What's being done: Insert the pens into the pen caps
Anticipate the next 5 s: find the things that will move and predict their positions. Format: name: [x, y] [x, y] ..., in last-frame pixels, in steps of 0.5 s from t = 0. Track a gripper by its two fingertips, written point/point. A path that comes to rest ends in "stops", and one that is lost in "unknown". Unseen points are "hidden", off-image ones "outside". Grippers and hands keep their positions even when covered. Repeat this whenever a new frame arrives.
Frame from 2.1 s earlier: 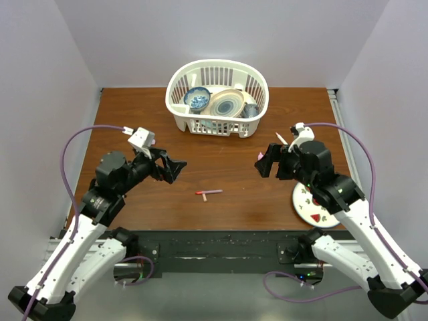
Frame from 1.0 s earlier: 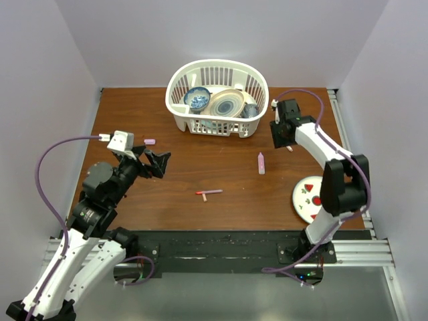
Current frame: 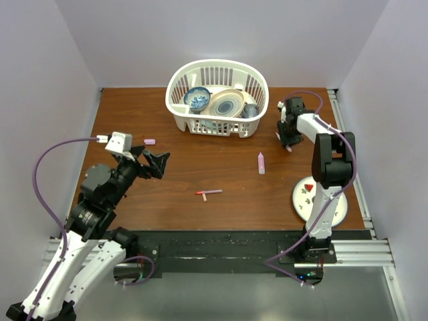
white pen with orange tip: [284, 142] [285, 150] [257, 162] [221, 172] [206, 176] [205, 177] [205, 180] [212, 182] [227, 183] [236, 183] [239, 182]
robot's left gripper: [145, 146]/[168, 152] [146, 147]/[168, 152] [179, 165]/[192, 166] [197, 162]/[207, 163] [200, 169]/[208, 169] [208, 170]/[208, 170] [209, 172]/[209, 172] [203, 170]/[209, 172] [180, 170]/[193, 165] [182, 191]/[193, 188] [196, 196]/[204, 195]
robot's right gripper: [284, 146]/[290, 145] [286, 155]/[286, 155] [256, 166]/[257, 166] [215, 184]/[216, 184] [207, 183]/[207, 182] [202, 187]/[207, 185] [200, 191]/[204, 188] [203, 192]/[204, 191] [224, 191]/[225, 191] [232, 191]/[233, 190] [233, 190]/[234, 190]

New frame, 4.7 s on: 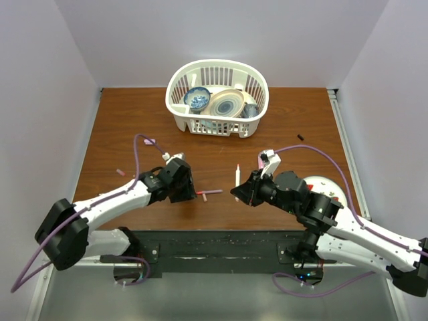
white pen with orange tip: [237, 183] [241, 182] [244, 182] [245, 183] [238, 191] [226, 198] [220, 200] stops
peach pen cap: [204, 197] [204, 197] [203, 198] [202, 198] [207, 193] [213, 177] [217, 171] [217, 177] [217, 182] stops
robot's left gripper: [186, 198]/[196, 196] [198, 196]/[205, 195] [201, 195]/[206, 195] [200, 196]/[203, 196] [201, 198]/[203, 198] [213, 171]/[214, 170] [215, 169]/[216, 169] [216, 174]/[217, 174] [216, 180]/[217, 180] [217, 184]/[221, 187] [216, 176]/[221, 182]
robot's right gripper: [232, 190]/[234, 190] [235, 189]/[237, 189] [238, 189]/[240, 189] [239, 190]/[241, 189] [235, 199]/[237, 198] [219, 208]/[220, 208] [215, 209]/[216, 208] [215, 208]/[216, 208] [214, 208]/[215, 208] [214, 206]/[215, 205] [214, 211]/[214, 210]

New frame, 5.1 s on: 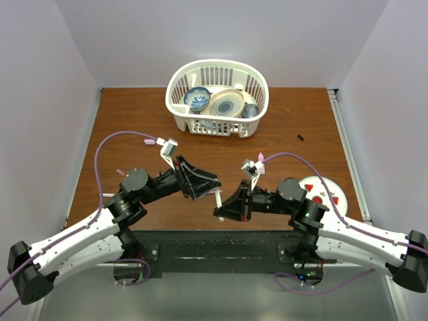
white pen with orange tip: [219, 202] [215, 203] [211, 203] [206, 201] [202, 198] [200, 194] [205, 193] [216, 198] [200, 184] [183, 182] [180, 186]
peach pen cap: [217, 185] [212, 187] [206, 187] [200, 186] [195, 183] [192, 179] [192, 177] hidden [195, 165] [184, 170] [180, 174]
robot's left gripper: [217, 176]/[221, 182] [219, 182]/[219, 183] [210, 182]/[210, 182] [205, 183]/[205, 183] [202, 181]/[202, 181] [198, 175]/[198, 176] [198, 174]/[198, 174] [210, 167]/[210, 167] [207, 155]/[207, 155] [182, 168]/[182, 168] [178, 172]/[180, 172]
robot's right gripper: [214, 212]/[214, 211] [213, 213]/[213, 211] [205, 211]/[205, 209] [204, 209]/[204, 208] [199, 207]/[199, 205] [197, 201]/[197, 199] [199, 198]/[199, 196] [208, 190]/[208, 186] [237, 196]/[241, 178] [240, 196]/[246, 181] [240, 197]/[248, 183]

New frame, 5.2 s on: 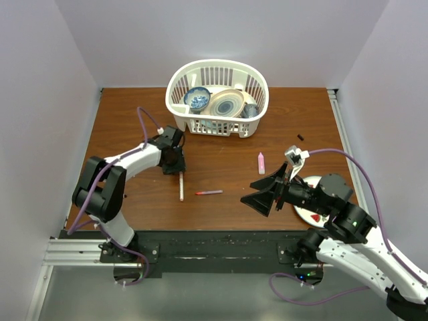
purple pen with red tip: [209, 192] [209, 192] [209, 192] [209, 192] [210, 191] [210, 187] [203, 181] [200, 183] [198, 187] [197, 192] [197, 192]
robot's left gripper: [174, 173]/[183, 171] [164, 158]/[186, 156] [150, 169]/[173, 167] [138, 165]/[162, 161] [137, 165]/[160, 160] [162, 179]/[180, 175] [182, 179]/[195, 173] [192, 176]/[194, 175] [197, 178]/[197, 178] [197, 185]/[197, 185] [187, 179]/[200, 177]
robot's right gripper: [241, 197]/[249, 184] [231, 188]/[247, 177] [223, 189]/[232, 178] [211, 194]/[216, 183] [218, 196]/[221, 191] [221, 194]/[221, 194] [209, 190]/[209, 190] [203, 193]/[203, 193] [197, 200]/[201, 196] [194, 201]/[198, 197] [195, 200]/[195, 199]

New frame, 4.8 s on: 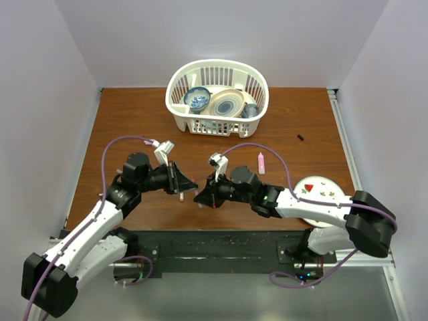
purple pen with red tip: [197, 193] [197, 191] [207, 186] [211, 184] [216, 182] [221, 181] [222, 182] [219, 184] [214, 194] [203, 191] [194, 188]
translucent pink pen cap: [120, 172] hidden hidden hidden [121, 172] [121, 173] [121, 173] [135, 170] [177, 159] [185, 161] [191, 163]
robot's left gripper: [197, 185]/[197, 185] [173, 168]/[190, 161] [131, 180]/[142, 163] [113, 186]/[117, 170] [114, 177]/[120, 165] [117, 176]/[121, 169] [118, 174]/[119, 173] [131, 167]/[132, 166] [183, 160]/[184, 159] [191, 158]/[191, 159] [191, 161]/[192, 161]
robot's right gripper: [195, 199]/[195, 199] [196, 196]/[196, 196] [207, 193]/[208, 192] [210, 190]/[211, 190] [216, 188]/[216, 188] [221, 188]/[222, 188] [221, 188]/[221, 188] [218, 191]/[219, 191] [212, 202]/[212, 202] [198, 200]/[198, 199] [191, 195]/[191, 194]

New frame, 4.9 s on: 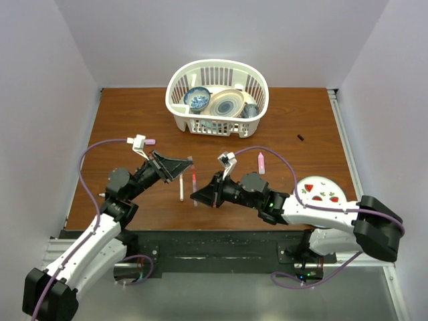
purple pen with red tip: [195, 189] [193, 187] [192, 188] [192, 187] [190, 185] [188, 184] [184, 177] [180, 164] [201, 162] [227, 177] [226, 185]
translucent pink pen cap: [191, 162] [191, 164] [191, 166] [190, 171] [185, 170] [180, 169] [177, 164] [173, 150] [198, 147] [225, 163] hidden
robot's left gripper: [191, 161]/[192, 161] [191, 162]/[191, 162] [191, 164]/[191, 164] [191, 170]/[191, 170] [188, 173]/[189, 173] [183, 171]/[183, 171] [180, 168]/[181, 168] [181, 166]/[181, 166] [193, 173]/[200, 178] [167, 170]/[185, 163] [128, 188]/[145, 172]
robot's right gripper: [191, 195]/[192, 195] [189, 194]/[190, 194] [189, 195]/[190, 195] [190, 193]/[190, 192] [190, 192]/[190, 191] [187, 187]/[187, 186] [184, 182]/[184, 182] [179, 169]/[179, 168] [199, 167]/[200, 167] [227, 183]/[228, 182] [225, 192]/[226, 192]

